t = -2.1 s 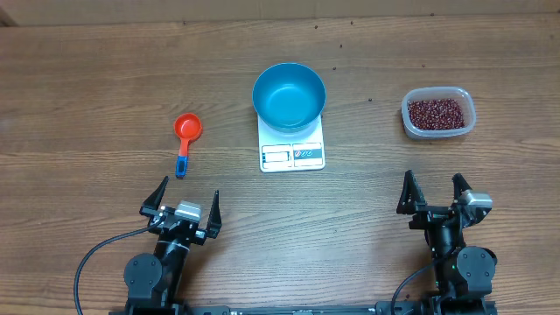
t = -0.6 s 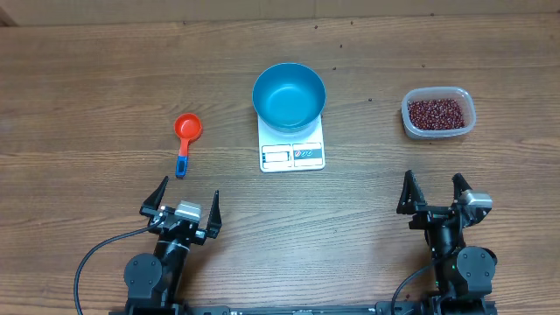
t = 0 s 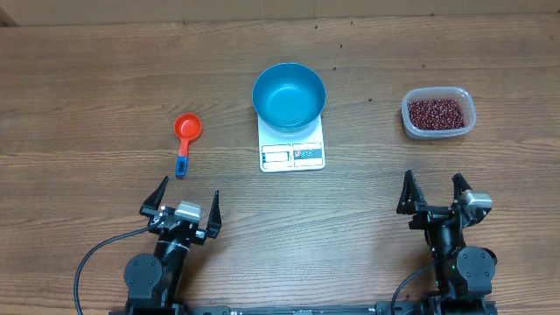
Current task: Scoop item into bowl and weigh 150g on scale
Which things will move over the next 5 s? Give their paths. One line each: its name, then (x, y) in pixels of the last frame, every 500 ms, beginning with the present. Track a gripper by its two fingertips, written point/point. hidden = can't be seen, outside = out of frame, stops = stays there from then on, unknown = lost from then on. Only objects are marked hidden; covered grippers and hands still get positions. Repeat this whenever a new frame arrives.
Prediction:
robot's left gripper: (169, 179)/(216, 192) (169, 179)/(216, 192) (164, 178)/(213, 192) (162, 175)/(212, 188) (165, 158)/(215, 174) (191, 137)/(236, 165) (194, 136)/(238, 160) (154, 110)/(200, 112) (137, 111)/(171, 104) (153, 117)/(175, 112) (171, 123)/(185, 119)

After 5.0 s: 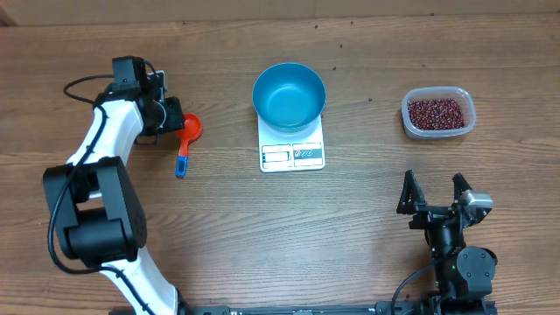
red measuring scoop with blue handle tip: (186, 139) (187, 139) (187, 139) (187, 139) (178, 121) (186, 120) (208, 133) (226, 133) (242, 133) (260, 138) (271, 142)
robot's left gripper: (169, 122)/(184, 119) (177, 127)/(188, 125) (177, 125)/(187, 123) (183, 126)/(183, 126) (170, 105)/(171, 105) (173, 106)/(173, 105) (206, 124)/(206, 124) (212, 125)/(213, 124) (225, 126)/(225, 126) (243, 147)/(243, 146) (257, 153)/(257, 153)
robot's right gripper: (410, 173)/(454, 175) (410, 173)/(454, 175) (410, 173)/(454, 175) (410, 173)/(454, 175) (410, 173)/(454, 175) (410, 173)/(454, 175) (393, 178)/(430, 173) (368, 200)/(394, 181) (367, 174)/(392, 169) (345, 141)/(361, 150) (297, 155)/(307, 158)

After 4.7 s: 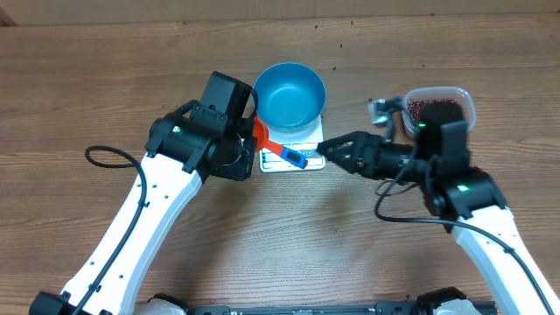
red measuring scoop with blue handle tip: (269, 141) (273, 142) (278, 144) (279, 144) (281, 146) (296, 155) (313, 167) (361, 150) (411, 139) (459, 111) (476, 97)
robot's left gripper: (250, 150)/(250, 150) (260, 155)/(260, 154) (261, 155)/(261, 155) (261, 155)/(261, 154) (261, 166)/(262, 143) (235, 161)/(252, 132) (227, 142)/(253, 135) (236, 134)/(264, 135) (256, 143)/(285, 147) (259, 143)/(285, 146) (288, 157)/(288, 157)
robot's right gripper: (318, 148)/(331, 153) (293, 151)/(300, 154) (295, 148)/(297, 151) (295, 147)/(297, 149) (297, 149)/(298, 150) (310, 163)/(310, 163) (322, 169)/(323, 169) (372, 159)/(372, 159) (419, 142)/(420, 142) (471, 112)/(471, 112) (479, 100)/(479, 100)

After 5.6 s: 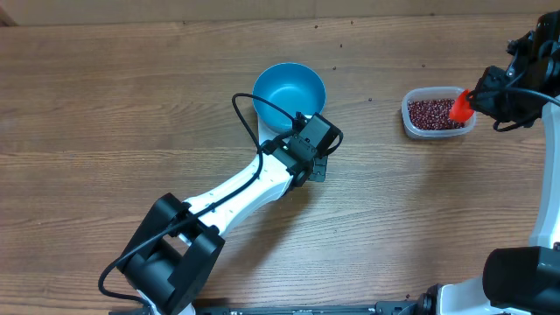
robot's left gripper: (307, 160)/(307, 160) (302, 156)/(302, 156) (299, 153)/(299, 153) (299, 151)/(299, 151) (298, 149)/(298, 149) (299, 148)/(299, 148) (298, 152)/(298, 152) (296, 159)/(297, 160) (301, 127)/(302, 127) (268, 111)/(268, 111) (266, 112)/(266, 112)

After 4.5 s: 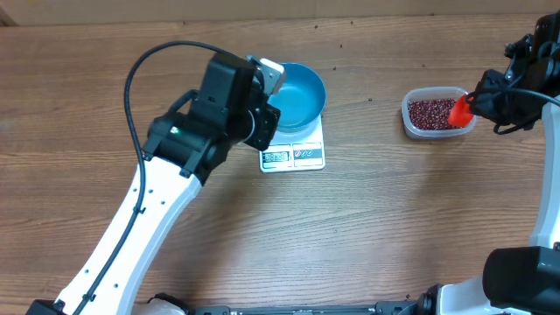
red measuring scoop with blue handle tip: (471, 108) (471, 108) (471, 108) (471, 106) (467, 103) (463, 100) (461, 103) (459, 106) (457, 108) (432, 101) (376, 90)
robot's left gripper: (268, 111)/(268, 111) (266, 112)/(266, 112) (263, 119)/(263, 119) (236, 109)/(279, 134) stops
robot's right gripper: (477, 108)/(477, 108) (477, 108)/(477, 108) (477, 108)/(477, 108) (477, 106)/(477, 106) (478, 101)/(478, 101) (464, 102)/(464, 102) (444, 111)/(444, 111) (446, 113)/(446, 113) (483, 111)/(483, 111) (466, 102)/(466, 102) (404, 88)/(404, 88)

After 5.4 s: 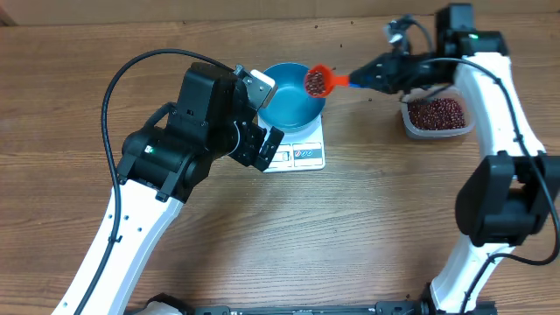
red measuring scoop with blue handle tip: (331, 81) (320, 84) (310, 87) (304, 88) hidden hidden hidden hidden hidden hidden hidden
robot's right gripper: (350, 79)/(350, 79) (319, 77)/(319, 77) (317, 79)/(317, 79) (312, 83)/(312, 83) (305, 85)/(305, 85) (302, 85)/(302, 85) (303, 85)/(303, 85) (302, 85)/(302, 85) (312, 83)/(312, 83) (308, 91)/(308, 91) (306, 82)/(306, 82)

